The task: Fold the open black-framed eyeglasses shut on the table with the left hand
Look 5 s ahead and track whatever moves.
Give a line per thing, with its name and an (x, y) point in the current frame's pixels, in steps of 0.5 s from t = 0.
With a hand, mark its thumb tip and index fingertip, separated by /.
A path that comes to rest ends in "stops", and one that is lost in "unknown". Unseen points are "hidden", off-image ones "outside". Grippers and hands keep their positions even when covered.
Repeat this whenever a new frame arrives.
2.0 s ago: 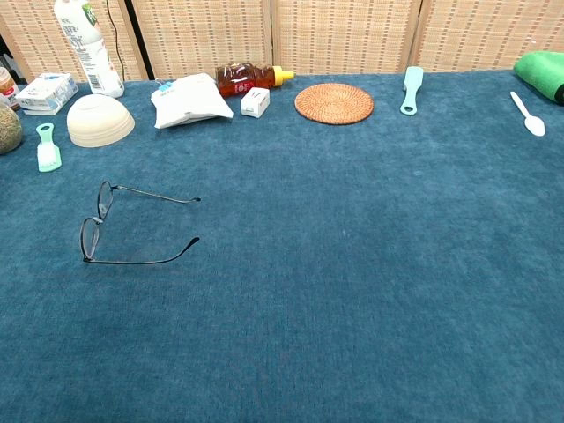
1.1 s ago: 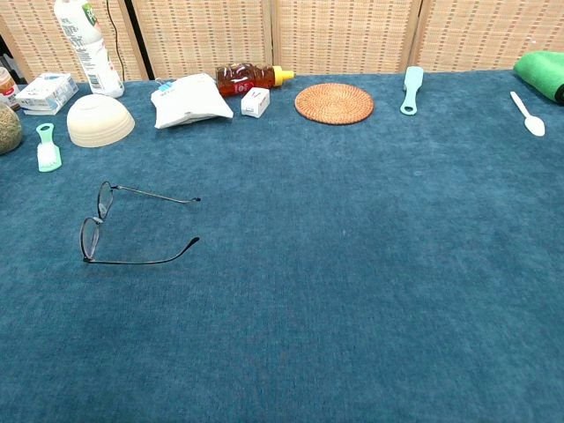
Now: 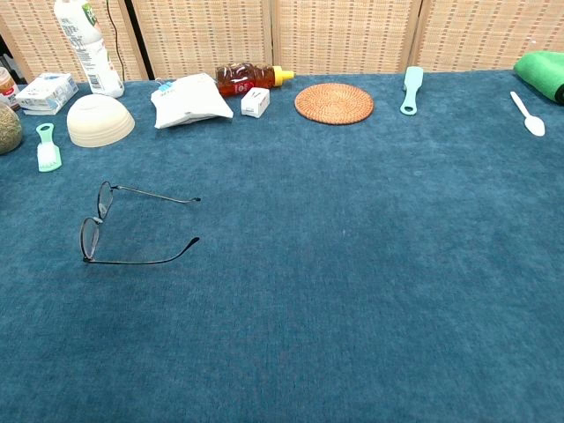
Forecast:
black-framed eyeglasses: (130, 224) (130, 224) (131, 224) (136, 228) (160, 238) (203, 249) (238, 251) stops
five-fingered robot hand: outside (5, 246)/(55, 170) (46, 252)/(91, 186) (76, 258)/(113, 194) (124, 262)/(159, 196) (158, 269)/(192, 197) (170, 259)/(200, 186) (148, 253)/(204, 162) (170, 286)/(234, 213) (192, 309)/(244, 249) (185, 309)/(234, 253)

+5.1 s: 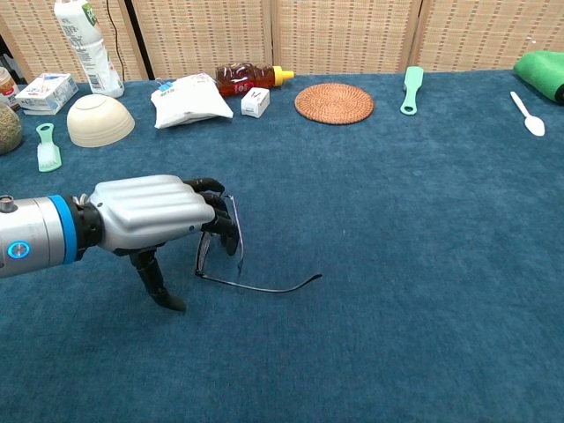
black-framed eyeglasses: (238, 249) (203, 238) (174, 239) (165, 241) stops
five-fingered robot hand: (183, 308)/(232, 253) (161, 296)/(197, 249) (127, 274)/(161, 225) (96, 245)/(149, 161) (52, 277)/(147, 131) (25, 348)/(152, 173) (33, 367)/(163, 214) (65, 317)/(174, 213) (81, 285)/(185, 206) (86, 265)/(186, 196) (93, 254)/(186, 187)

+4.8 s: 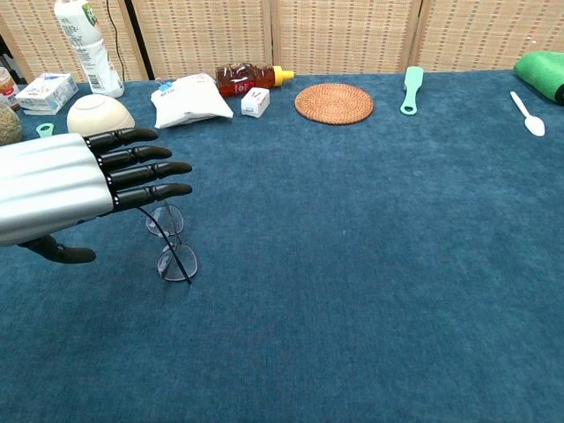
black-framed eyeglasses: (166, 240) (164, 243) (161, 246) (160, 246) (160, 245) (160, 245) (160, 246) (161, 250) (162, 251) stops
five-fingered robot hand: (93, 256)/(189, 189) (93, 251)/(182, 183) (83, 255)/(169, 187) (80, 253)/(163, 181) (91, 249)/(165, 154) (105, 250)/(175, 136) (109, 251)/(188, 164) (116, 244)/(193, 182) (130, 239)/(203, 181) (144, 242)/(211, 186) (151, 245)/(211, 191)

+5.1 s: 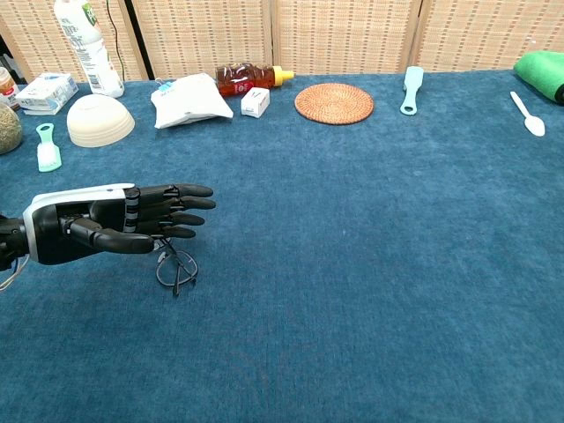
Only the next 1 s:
five-fingered robot hand: (152, 245)/(211, 192) (118, 207)/(183, 147) (45, 197)/(97, 116)

